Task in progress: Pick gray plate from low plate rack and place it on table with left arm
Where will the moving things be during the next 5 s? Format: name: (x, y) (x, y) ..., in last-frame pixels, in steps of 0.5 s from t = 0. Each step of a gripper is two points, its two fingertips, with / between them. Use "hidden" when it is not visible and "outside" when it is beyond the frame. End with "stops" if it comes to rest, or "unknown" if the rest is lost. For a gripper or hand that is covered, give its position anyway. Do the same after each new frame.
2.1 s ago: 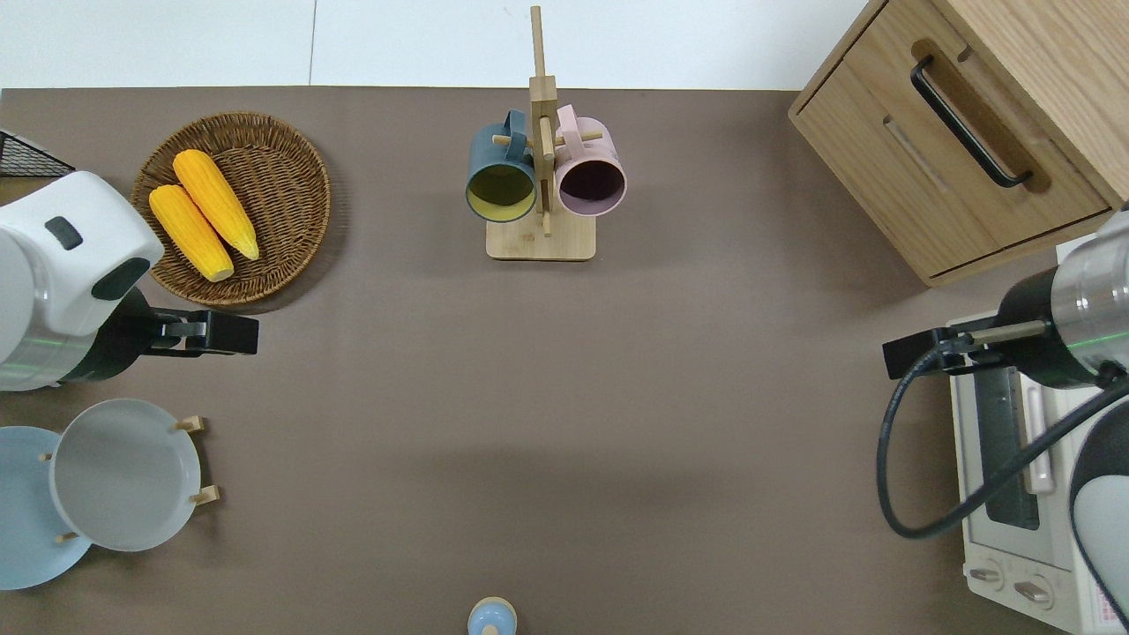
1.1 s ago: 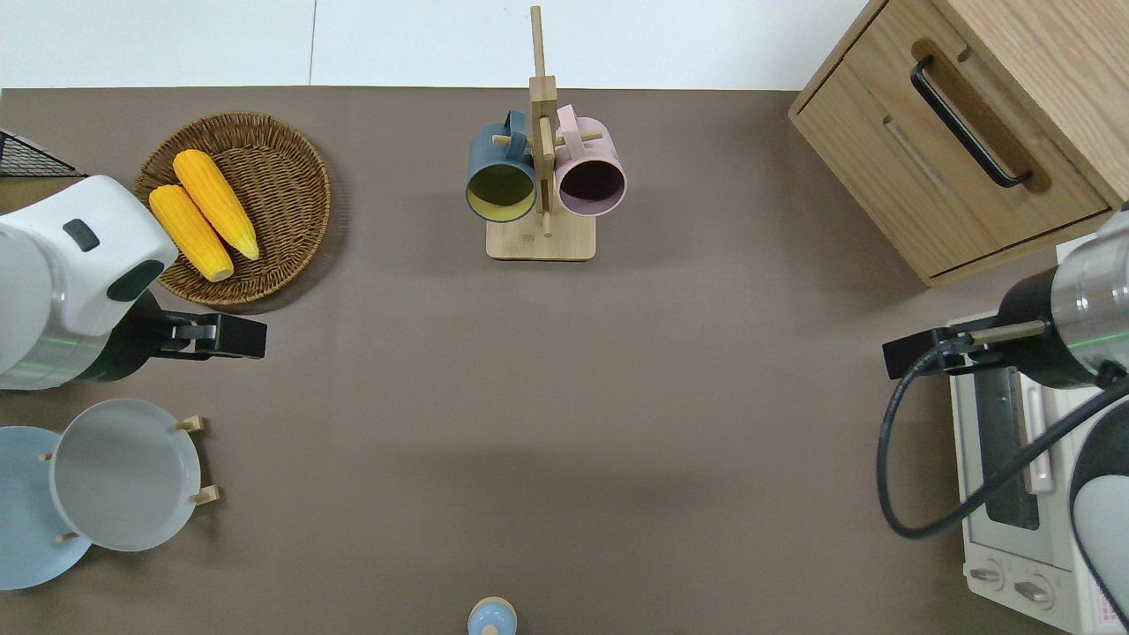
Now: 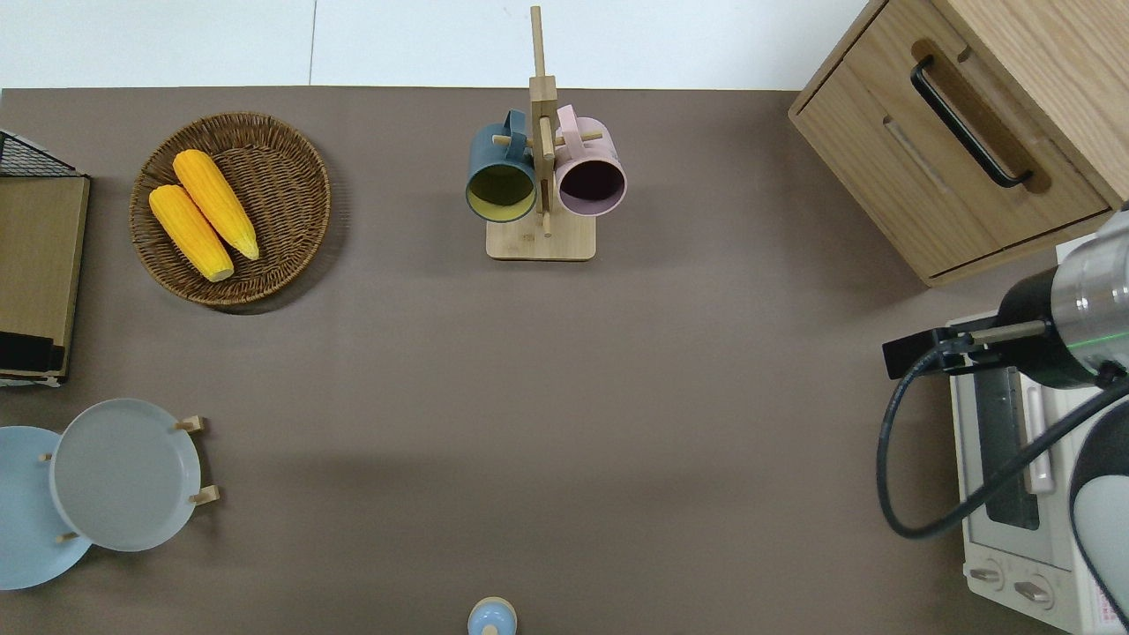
gray plate: (125, 474) (125, 474) (125, 474) (125, 474) (125, 474) (125, 474) (125, 474) (125, 474) (124, 473) (116, 476) (88, 475)
robot's left gripper: (46, 363)/outside (47, 389)/outside (58, 407)/outside (79, 426)/outside (97, 442)/(10, 435) (111, 452)/(30, 448) (130, 460)/(51, 455) (122, 460)/(77, 457) (106, 457)/(96, 457) (85, 458)/(76, 457) (68, 452)/(59, 452)

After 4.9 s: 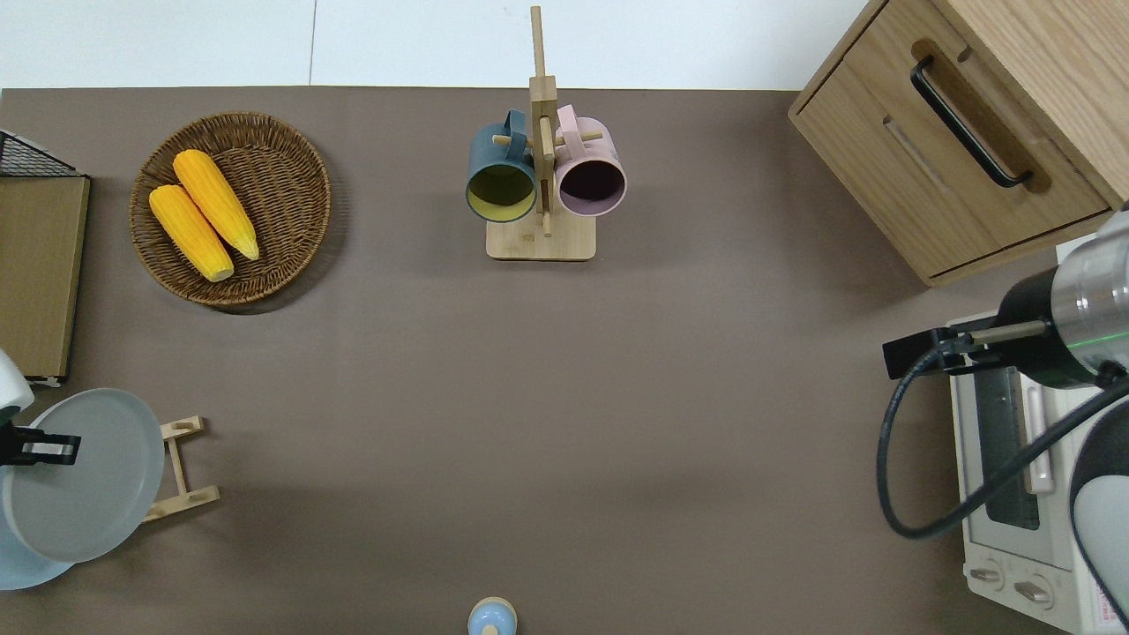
gray plate: (83, 474) (122, 478) (201, 478) (248, 483) (270, 485) (320, 483) (331, 486) (338, 485) (339, 482) (340, 477) (340, 472)
robot's left gripper: (66, 452)/(57, 452) (116, 454)/(106, 453) (182, 452)/(173, 452) (232, 458)/(224, 458) (279, 459)/(272, 459) (304, 459)/(298, 458) (320, 465)/(315, 464) (323, 462)/(318, 461) (325, 458)/(320, 457) (335, 458)/(311, 453) (336, 447)/(287, 436)

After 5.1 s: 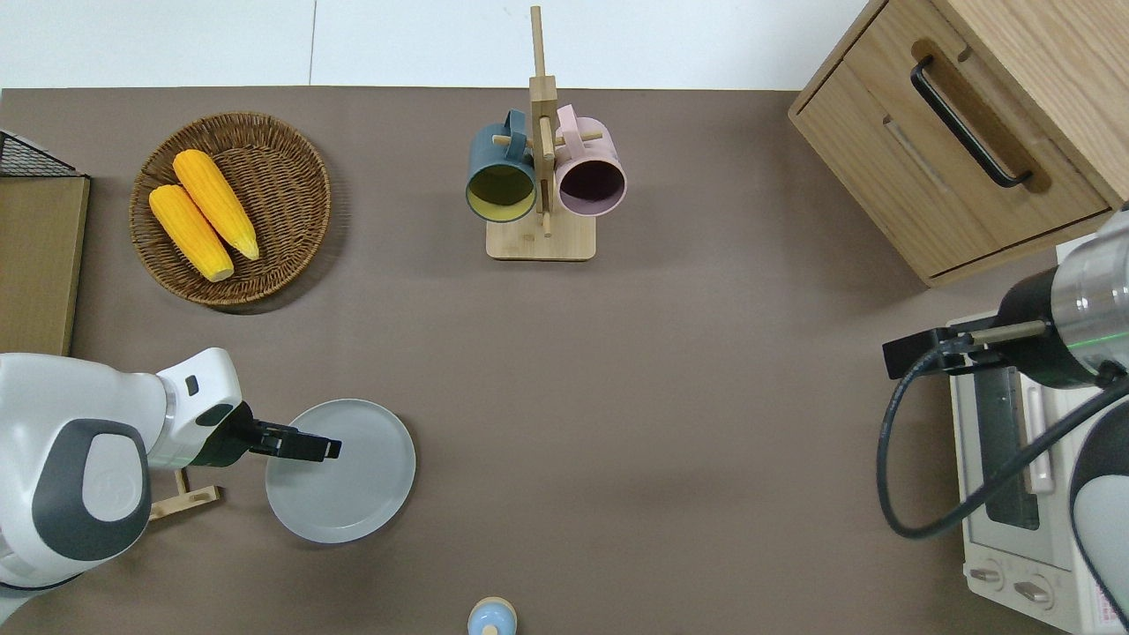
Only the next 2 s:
robot's left gripper: (334, 444)/(285, 432) (306, 411)/(251, 399) (254, 378)/(186, 370) (204, 363)/(126, 351) (151, 367)/(60, 351)

